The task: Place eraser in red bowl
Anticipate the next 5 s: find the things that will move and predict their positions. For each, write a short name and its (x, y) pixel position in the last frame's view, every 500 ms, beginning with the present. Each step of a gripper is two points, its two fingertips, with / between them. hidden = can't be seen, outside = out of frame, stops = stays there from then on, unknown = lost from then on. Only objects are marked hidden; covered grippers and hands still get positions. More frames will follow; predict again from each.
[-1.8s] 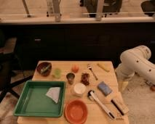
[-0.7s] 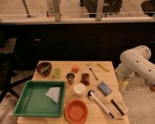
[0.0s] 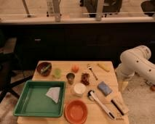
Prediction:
robot's right gripper: (120, 90)/(115, 72) (122, 93)/(120, 75) (123, 96)/(126, 79) (121, 100)/(130, 86) (123, 107)/(133, 95) (122, 108)/(133, 96) (121, 104)/(135, 94) (118, 107)/(132, 99) (116, 111)/(128, 103) (117, 114)/(129, 106) (119, 115)/(131, 107)

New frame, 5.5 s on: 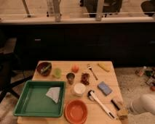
whiteboard eraser: (120, 106) (120, 106) (121, 105) (122, 103) (122, 99) (119, 95) (111, 98) (110, 98) (102, 99) (95, 99) (88, 100)
robot's right gripper: (119, 113)/(127, 107) (122, 110)/(123, 109) (123, 109)/(124, 108) (126, 107)/(127, 106) (128, 104)/(129, 103) (123, 101)/(123, 100) (116, 102)/(117, 101) (116, 101)/(116, 100) (106, 96)/(106, 94) (99, 96)/(98, 95) (93, 98)/(93, 96)

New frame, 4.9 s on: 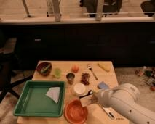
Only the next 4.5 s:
whiteboard eraser: (89, 100) (85, 99) (81, 98) (77, 98) (73, 99) (75, 103) (76, 108) (76, 109) (77, 110) (77, 111)
robot's right gripper: (95, 98)/(94, 96) (91, 98)/(91, 97) (91, 98)/(90, 96) (81, 94)/(81, 93) (79, 96)/(78, 95) (81, 100)/(80, 99) (82, 104)/(81, 103) (83, 107)/(81, 103) (86, 112)/(78, 98) (87, 114)/(77, 97)

